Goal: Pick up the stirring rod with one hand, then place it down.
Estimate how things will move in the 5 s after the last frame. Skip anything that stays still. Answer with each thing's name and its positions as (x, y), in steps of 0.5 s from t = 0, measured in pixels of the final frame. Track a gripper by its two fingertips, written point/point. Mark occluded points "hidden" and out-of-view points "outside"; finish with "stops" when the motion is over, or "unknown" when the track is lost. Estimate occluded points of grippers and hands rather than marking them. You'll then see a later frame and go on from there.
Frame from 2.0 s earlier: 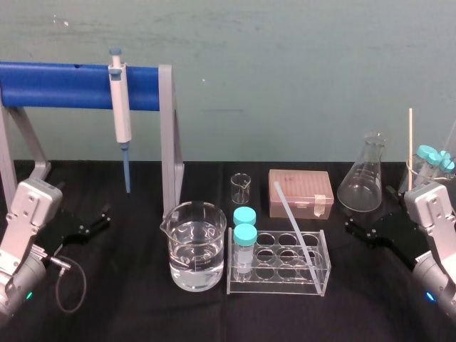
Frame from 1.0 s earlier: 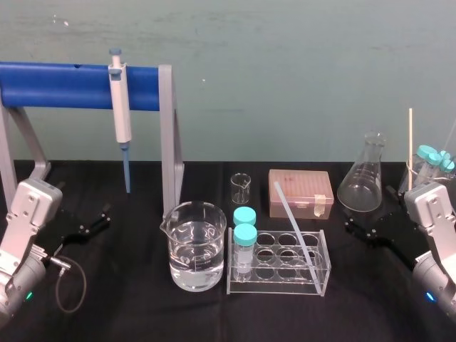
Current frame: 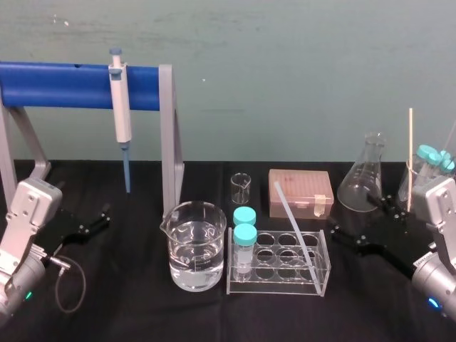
translucent white stirring rod: (299, 237) (299, 237) (299, 237) (299, 237) (299, 237) (300, 237) (300, 232) (299, 224) (319, 187) (339, 150) (343, 144)
robot's right gripper: (325, 218)/(362, 196) (299, 228)/(334, 202) (274, 224)/(306, 200) (266, 223)/(298, 201) (268, 221)/(296, 202) (276, 216)/(290, 207) (284, 214)/(287, 212) (285, 202)/(288, 200) (308, 181)/(311, 179) (335, 122)/(338, 120) (338, 118)/(342, 116)

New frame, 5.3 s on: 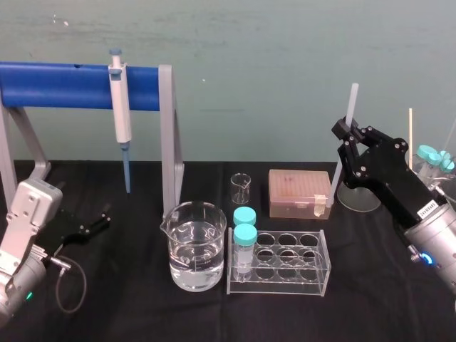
translucent white stirring rod: (343, 145) (341, 149) (339, 151) (339, 153) (337, 154) (335, 154) (332, 165) (327, 183) (322, 201) (311, 210) (306, 219)
robot's right gripper: (337, 122)/(340, 120) (334, 125)/(338, 123) (332, 128)/(336, 126) (332, 129)/(336, 127) (331, 130)/(335, 128) (329, 131)/(332, 129) (325, 144)/(328, 141) (323, 168)/(326, 165) (314, 182)/(316, 179) (301, 189)/(303, 186) (294, 200)/(296, 198)

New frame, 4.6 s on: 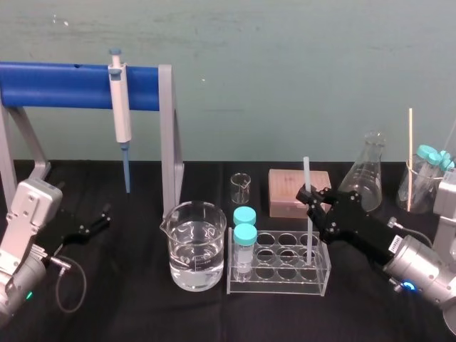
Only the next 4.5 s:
translucent white stirring rod: (309, 211) (306, 221) (304, 225) (302, 230) (297, 238) stops
robot's right gripper: (298, 191)/(300, 189) (294, 201)/(296, 199) (293, 208)/(295, 205) (289, 209)/(296, 202) (281, 214)/(300, 195) (297, 187)/(328, 163) (337, 194)/(374, 182) (335, 202)/(372, 190) stops

